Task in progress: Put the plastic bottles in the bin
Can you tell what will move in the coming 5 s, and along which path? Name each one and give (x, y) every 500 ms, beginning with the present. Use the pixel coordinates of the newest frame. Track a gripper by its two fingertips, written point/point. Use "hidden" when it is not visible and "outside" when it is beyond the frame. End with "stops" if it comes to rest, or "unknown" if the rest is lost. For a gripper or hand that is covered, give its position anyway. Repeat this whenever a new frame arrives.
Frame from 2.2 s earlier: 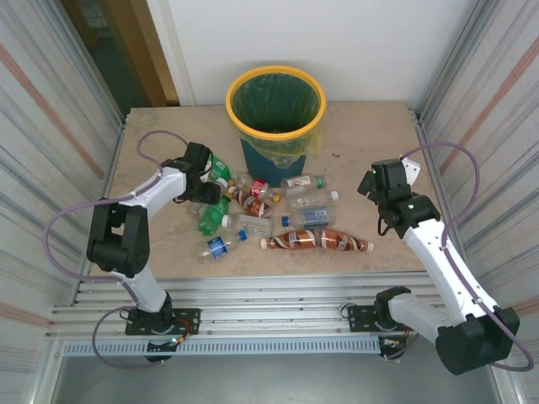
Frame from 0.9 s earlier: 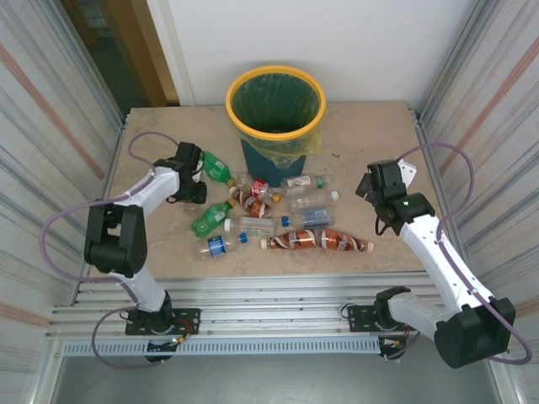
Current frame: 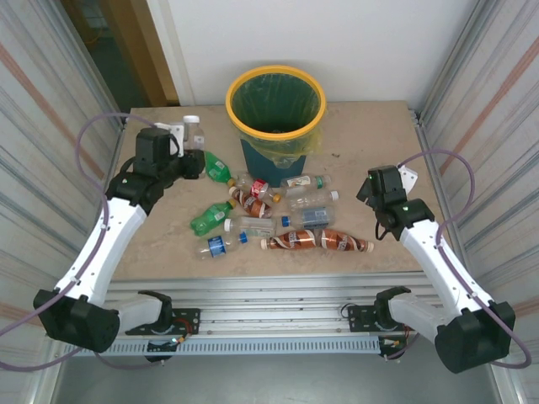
clear square bottle with white cap: (193, 146) (217, 105) (243, 83) (270, 96) (286, 121) (271, 130) stops
robot's left gripper: (189, 155)/(200, 155) (212, 113)/(222, 113) (241, 88)/(251, 88) (259, 97)/(270, 97) (260, 98)/(275, 98) (253, 93)/(277, 97) (225, 121)/(255, 130) (204, 145)/(236, 149) stops
robot's right gripper: (372, 189)/(401, 204) (376, 187)/(405, 203) (376, 188)/(405, 205) (376, 191)/(405, 208) (368, 204)/(395, 222) (356, 212)/(381, 231) (346, 234)/(365, 256) (335, 234)/(353, 257) (322, 226)/(341, 248) (329, 226)/(346, 247) (339, 228)/(355, 249)

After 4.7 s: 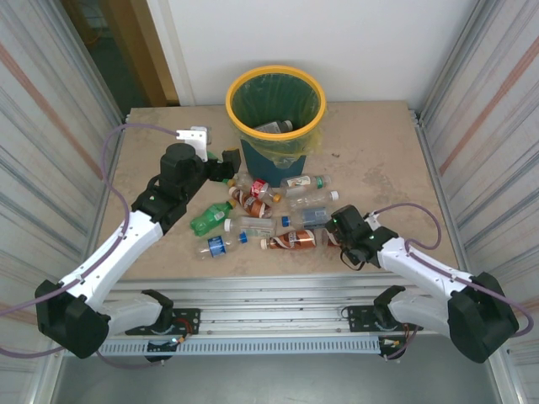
brown coffee bottle: (347, 237) (349, 241) (348, 241) (343, 207) (335, 152) (321, 99) (287, 79) (270, 88) (260, 127) stops
robot's left gripper: (203, 147)/(234, 150) (203, 149)/(234, 152) (199, 152)/(230, 153) (193, 156)/(223, 155) (184, 158)/(215, 154) (181, 159)/(212, 155) (179, 161)/(209, 156) (177, 163)/(207, 157) (176, 163)/(206, 157) (177, 169)/(206, 163) (192, 191)/(221, 192)
robot's right gripper: (334, 226)/(351, 247) (339, 230)/(354, 249) (342, 236)/(353, 248) (343, 219)/(355, 230) (345, 164)/(361, 172) (311, 102)/(328, 104) (275, 71)/(292, 71) (258, 98)/(274, 95) (254, 103)/(276, 99) (258, 94)/(288, 88) (297, 116)/(331, 112)

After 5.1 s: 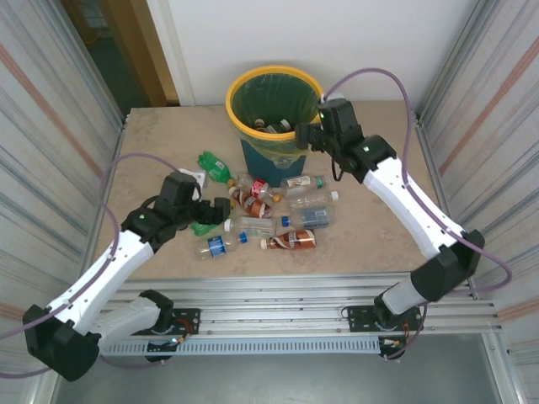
Pepsi bottle with blue label: (221, 245) (221, 245) (221, 245) (220, 247) (220, 251) (220, 248) (222, 220) (228, 161) (244, 102) (266, 95) (286, 113)
robot's left gripper: (197, 201)/(226, 204) (203, 232)/(231, 245) (208, 236)/(232, 249) (212, 240)/(232, 252) (217, 241)/(235, 252) (220, 243)/(233, 251) (223, 222)/(237, 230) (227, 157)/(243, 164) (240, 79)/(256, 84) (265, 84)/(279, 87) (263, 87)/(285, 93)
robot's right gripper: (305, 130)/(339, 127) (344, 158)/(379, 164) (362, 166)/(398, 175) (363, 168)/(398, 178) (364, 168)/(399, 178) (365, 168)/(400, 178) (364, 172)/(399, 183) (363, 183)/(395, 197) (362, 190)/(394, 204) (342, 201)/(374, 208) (311, 218)/(341, 218)

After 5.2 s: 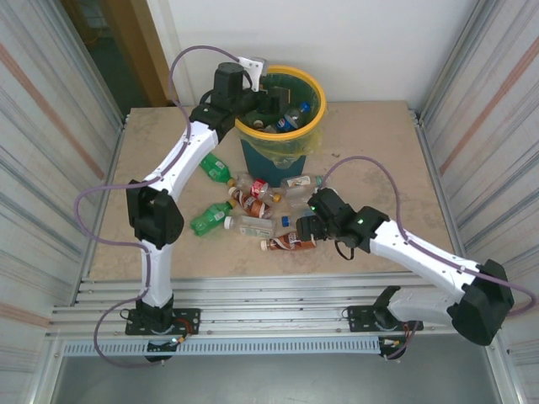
brown coffee bottle: (291, 241) (291, 241) (291, 241) (287, 245) (285, 250) (278, 248) (271, 237) (266, 207) (272, 166) (287, 108) (282, 89)
robot's left gripper: (262, 87)/(285, 93) (240, 90)/(268, 97) (201, 130)/(230, 131) (175, 148)/(203, 144) (174, 151)/(201, 145) (171, 151)/(198, 145) (166, 156)/(194, 148) (164, 164)/(191, 154) (165, 166)/(192, 156) (168, 167)/(195, 158) (170, 169)/(197, 159)
robot's right gripper: (304, 226)/(332, 221) (285, 243)/(310, 225) (281, 247)/(302, 227) (284, 252)/(302, 234) (286, 262)/(300, 246) (281, 262)/(290, 249) (274, 252)/(283, 238) (269, 223)/(281, 209) (270, 181)/(286, 168) (281, 123)/(299, 113) (275, 104)/(292, 96)

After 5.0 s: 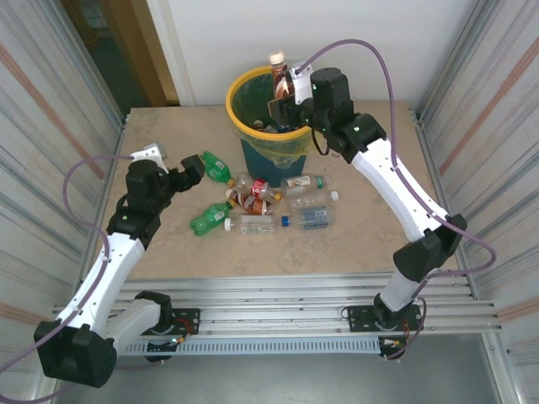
brown coffee bottle: (282, 88) (265, 88) (264, 100) (257, 121) stops
robot's left gripper: (170, 169)/(197, 159) (172, 170)/(198, 160) (172, 171)/(198, 161) (172, 171)/(198, 161) (170, 171)/(196, 160) (167, 173)/(193, 161) (164, 173)/(190, 161) (165, 176)/(191, 163) (173, 184)/(198, 170) (186, 184)/(209, 171) (201, 167)/(224, 156)
robot's right gripper: (275, 102)/(292, 95) (259, 99)/(274, 93) (256, 113)/(270, 109) (252, 117)/(271, 110) (250, 109)/(273, 101) (267, 88)/(298, 79) (307, 100)/(342, 94) (358, 138)/(394, 141) (365, 176)/(399, 184) (363, 185)/(394, 194) (360, 187)/(391, 197)

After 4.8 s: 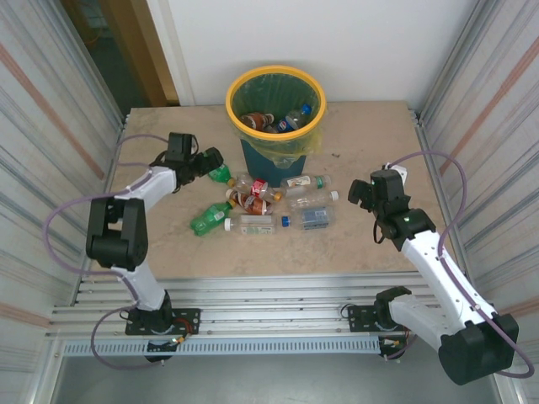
green soda bottle: (216, 168) (216, 168) (212, 172) (211, 165) (213, 144) (215, 122) (216, 109) hidden hidden hidden hidden
robot's left gripper: (195, 171)/(217, 159) (201, 168)/(225, 159) (202, 174)/(224, 167) (201, 175)/(217, 170) (190, 175)/(206, 169) (192, 135)/(211, 131) (224, 84)/(243, 83) (263, 83)/(280, 83) (277, 97)/(296, 99) (274, 92)/(298, 96) (240, 86)/(269, 95)
robot's right gripper: (360, 187)/(391, 196) (360, 188)/(391, 197) (360, 188)/(390, 198) (359, 188)/(390, 199) (360, 188)/(389, 199) (360, 193)/(389, 205) (362, 196)/(390, 210) (362, 198)/(390, 212) (359, 199)/(386, 213) (354, 202)/(381, 218) (336, 211)/(360, 230)

